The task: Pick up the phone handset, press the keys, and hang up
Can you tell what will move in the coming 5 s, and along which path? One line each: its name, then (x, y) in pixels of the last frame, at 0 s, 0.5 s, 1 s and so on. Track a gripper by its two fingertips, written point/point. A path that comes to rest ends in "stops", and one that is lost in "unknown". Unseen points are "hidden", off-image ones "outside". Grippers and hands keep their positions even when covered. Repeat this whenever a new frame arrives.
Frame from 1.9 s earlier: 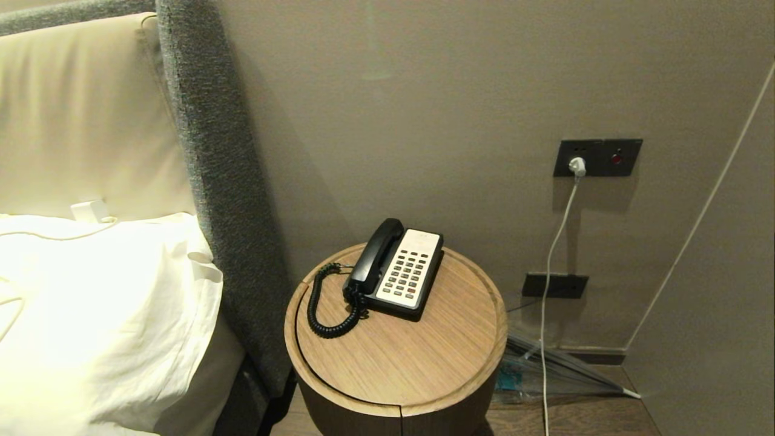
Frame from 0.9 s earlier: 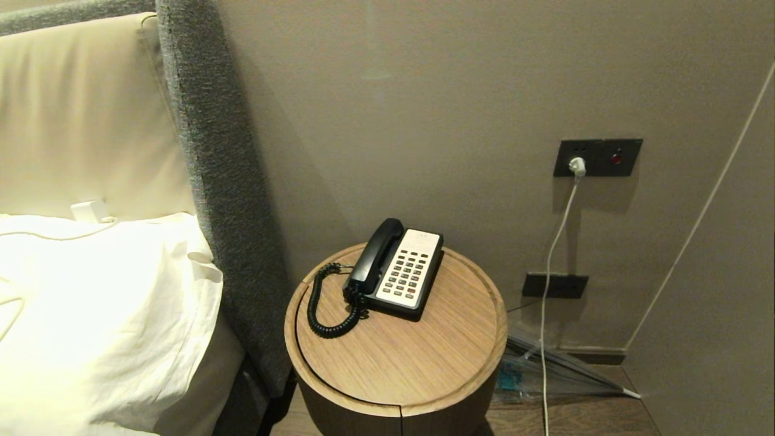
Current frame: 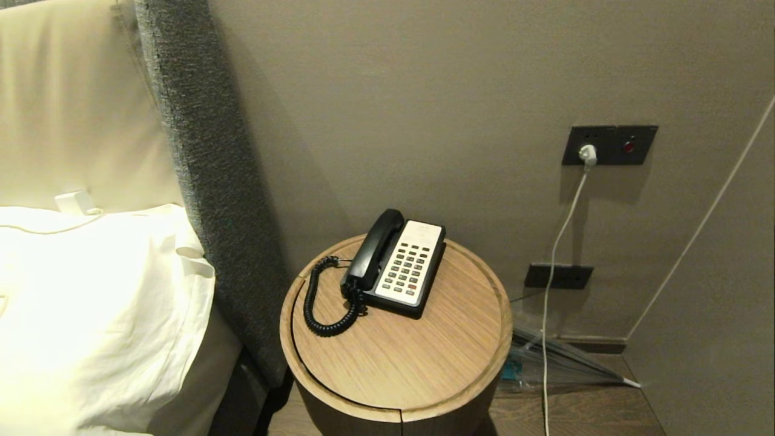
black phone handset: (375, 251) (374, 239) (372, 228) (368, 219) (366, 214) stops
phone base with white keypad: (396, 268) (395, 257) (395, 248) (395, 242) (395, 237) stops
robot's left gripper: outside outside outside outside outside outside outside (224, 173)/(227, 174) (315, 186)/(329, 190) (324, 177)/(374, 195) (325, 194)/(386, 221)

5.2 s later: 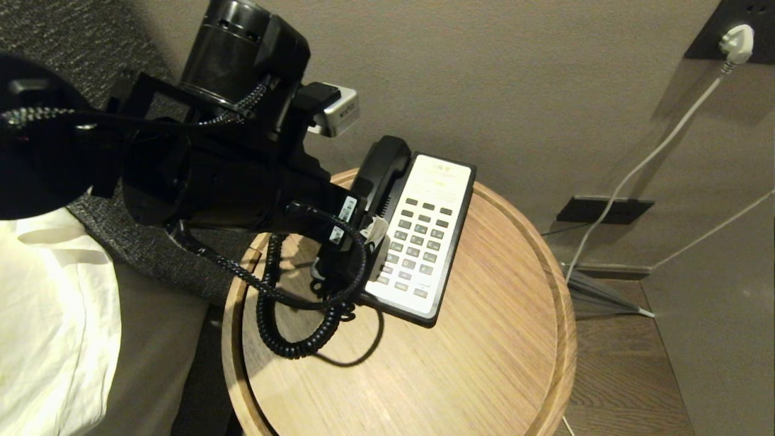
black phone handset: (366, 212) (366, 212) (366, 212) (366, 212) (365, 212) (362, 209) (354, 206) (311, 208) (221, 230) (137, 204) (88, 220)
robot's left gripper: (325, 198)/(387, 227) (321, 200)/(386, 229) (315, 192)/(381, 222) (327, 188)/(395, 220) (335, 194)/(390, 220) (350, 204)/(375, 216) (343, 197)/(369, 209) (305, 184)/(335, 195) (221, 219)/(252, 214) (142, 204)/(150, 173) (84, 213)/(79, 180)

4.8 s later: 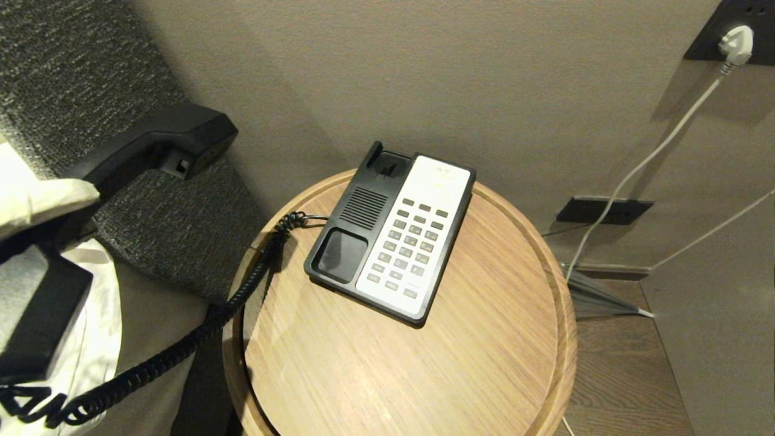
black phone handset: (93, 224) (80, 214) (79, 215) (73, 206) (76, 210) (81, 218) (84, 231) (83, 250) (78, 262) (74, 263) (73, 266)
robot's left gripper: (97, 223)/(95, 193) (76, 214)/(69, 181) (77, 217)/(70, 185) (61, 204)/(52, 172) (78, 212)/(73, 182) (79, 215)/(75, 186) (80, 231)/(77, 205) (83, 251)/(82, 229) (78, 262)/(76, 241) (73, 262)/(70, 241) (72, 264)/(68, 243)
robot's right gripper: outside outside outside outside (759, 139)/(760, 139) (492, 151)/(494, 151) (439, 214)/(441, 214) (423, 233)/(425, 233) stops

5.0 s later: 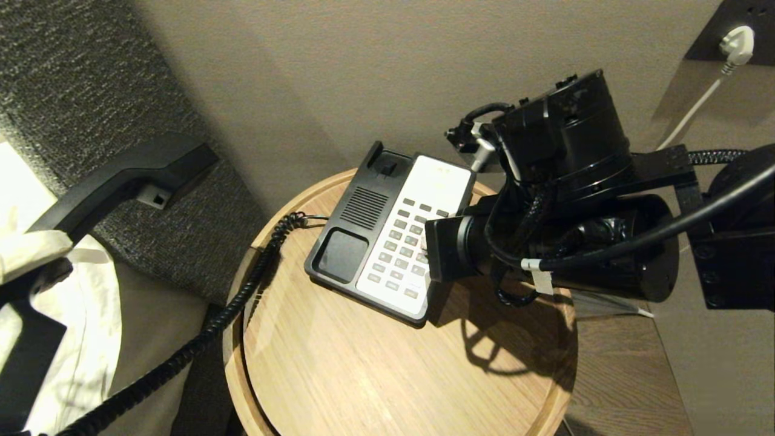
black phone handset: (73, 266) (76, 286) (73, 284) (73, 283) (73, 283) (71, 281) (69, 277) (68, 280) stops
robot's left gripper: (72, 264)/(68, 243) (75, 285)/(74, 268) (72, 285)/(70, 268) (69, 282)/(66, 264) (70, 282)/(67, 265) (67, 279)/(63, 261) (64, 278)/(60, 259) (64, 281)/(59, 262) stops
robot's right gripper: (426, 234)/(428, 233) (429, 228)/(431, 228) (423, 232)/(425, 231) (422, 239)/(424, 239) (421, 246)/(423, 245) (421, 252)/(423, 252) (421, 248)/(422, 248) (421, 252)/(423, 252) (416, 258)/(418, 257) stops

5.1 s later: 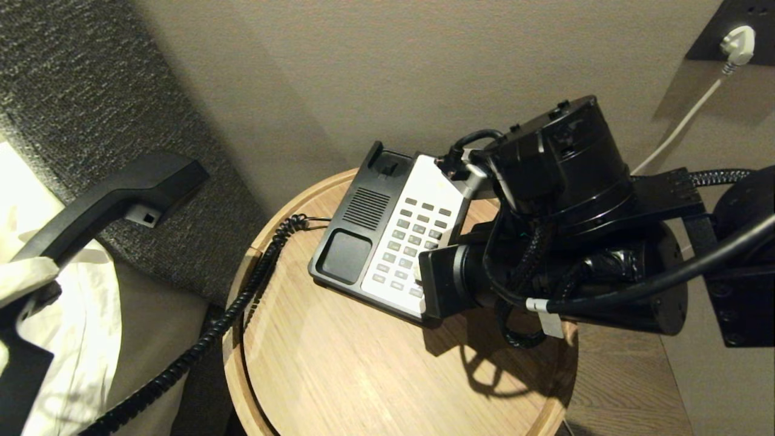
black phone handset: (64, 285) (63, 288) (62, 287) (63, 288) (63, 289) (62, 291) (64, 299) (65, 299) (153, 250) (253, 202) (292, 200)
robot's left gripper: (59, 286)/(54, 269) (58, 291)/(53, 274) (56, 290)/(50, 273) (57, 291)/(51, 274) (57, 291)/(51, 275) (56, 292)/(50, 276) (57, 302)/(52, 288) (57, 306)/(52, 293) (124, 267)/(136, 262) (267, 173)/(298, 173) (330, 163)/(360, 167)
robot's right gripper: (414, 263)/(416, 262) (411, 264)/(413, 264) (407, 276)/(409, 275) (404, 283)/(406, 282) (403, 283)/(405, 283) (408, 278)/(410, 278) (411, 278)/(413, 278) (415, 266)/(416, 266) (476, 224)/(477, 223) (579, 191)/(580, 191) (621, 210)/(622, 211)

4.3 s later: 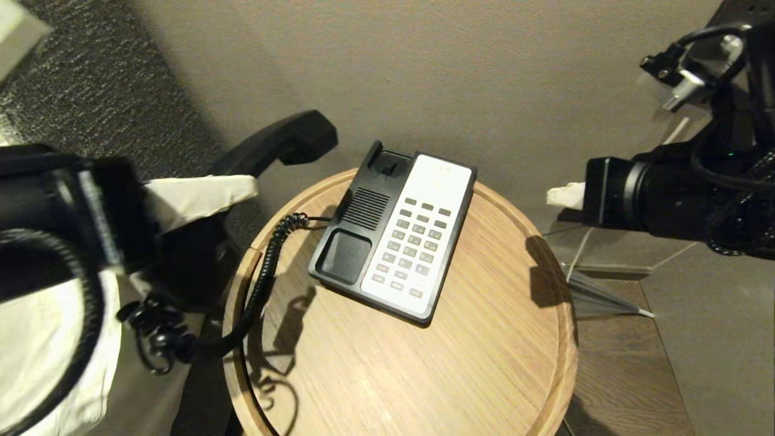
black phone handset: (240, 202) (279, 201) (319, 199) (351, 199) (358, 206) (364, 214) stops
robot's left gripper: (226, 190)/(253, 187) (319, 156)/(350, 159) (338, 167)/(367, 173) (342, 164)/(372, 171) (346, 182)/(376, 191) (347, 204)/(377, 214) (352, 207)/(380, 217) (354, 210)/(382, 220) (354, 212)/(382, 222) (341, 209)/(393, 228) (334, 197)/(400, 219)
robot's right gripper: (545, 189)/(546, 189) (612, 205)/(614, 206) (629, 213)/(630, 214) (629, 218)/(630, 219) (632, 217)/(634, 217) (633, 215)/(635, 215) (636, 216)/(638, 216) (639, 214)/(641, 214) (639, 215)/(641, 215) (641, 217)/(642, 218) (641, 222)/(643, 222)

